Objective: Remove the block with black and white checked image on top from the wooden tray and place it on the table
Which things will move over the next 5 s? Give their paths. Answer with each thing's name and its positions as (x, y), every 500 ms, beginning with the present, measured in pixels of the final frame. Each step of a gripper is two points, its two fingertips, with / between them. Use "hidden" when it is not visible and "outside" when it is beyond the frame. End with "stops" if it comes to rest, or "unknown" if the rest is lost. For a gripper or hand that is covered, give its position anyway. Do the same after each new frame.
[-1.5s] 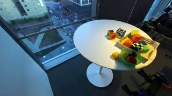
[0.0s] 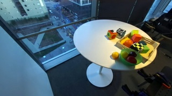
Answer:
black and white checked block: (137, 48) (137, 48) (137, 48) (137, 48) (137, 48) (137, 48) (137, 48) (137, 48) (138, 47) (139, 42) (134, 38)
gripper: outside/(163, 24) (169, 26)/(160, 30) (161, 31)/(154, 35) (153, 38)/(146, 42) (148, 42)/(142, 46) (146, 44)/(139, 49) (143, 45)/(136, 49) (142, 46)/(136, 49) (141, 46)/(138, 47) (143, 39)/(141, 40) (137, 35)/(135, 36)

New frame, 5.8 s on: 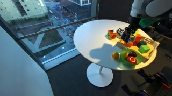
black and white checked block: (129, 37) (133, 43) (137, 47) (137, 47) (137, 47) (137, 48) (137, 48) (137, 48) (136, 47) (135, 46) (132, 42)
gripper: (133, 34)/(128, 36) (137, 32)/(128, 37) (141, 33)/(132, 38) (148, 34)/(139, 39) (150, 37)/(141, 41) (147, 40)/(138, 43) (145, 42)/(136, 45) (143, 44)/(135, 47) (141, 45)/(135, 47) (139, 43)/(139, 43) (139, 38)/(138, 38)

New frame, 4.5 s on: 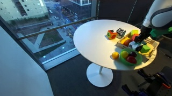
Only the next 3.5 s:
black and white checked block: (136, 46) (132, 43) (129, 39) (123, 40) (120, 44) (117, 48) stops
orange toy fruit: (128, 43) (130, 44) (131, 45) (135, 46) (133, 46) (131, 45) (134, 46) (135, 46)
gripper: (139, 43)/(139, 44) (139, 38)/(138, 39) (134, 35)/(134, 35) (127, 35)/(127, 36) (122, 37)/(121, 38) (129, 35)/(122, 37) (142, 31)/(133, 35) (154, 27)/(145, 32)

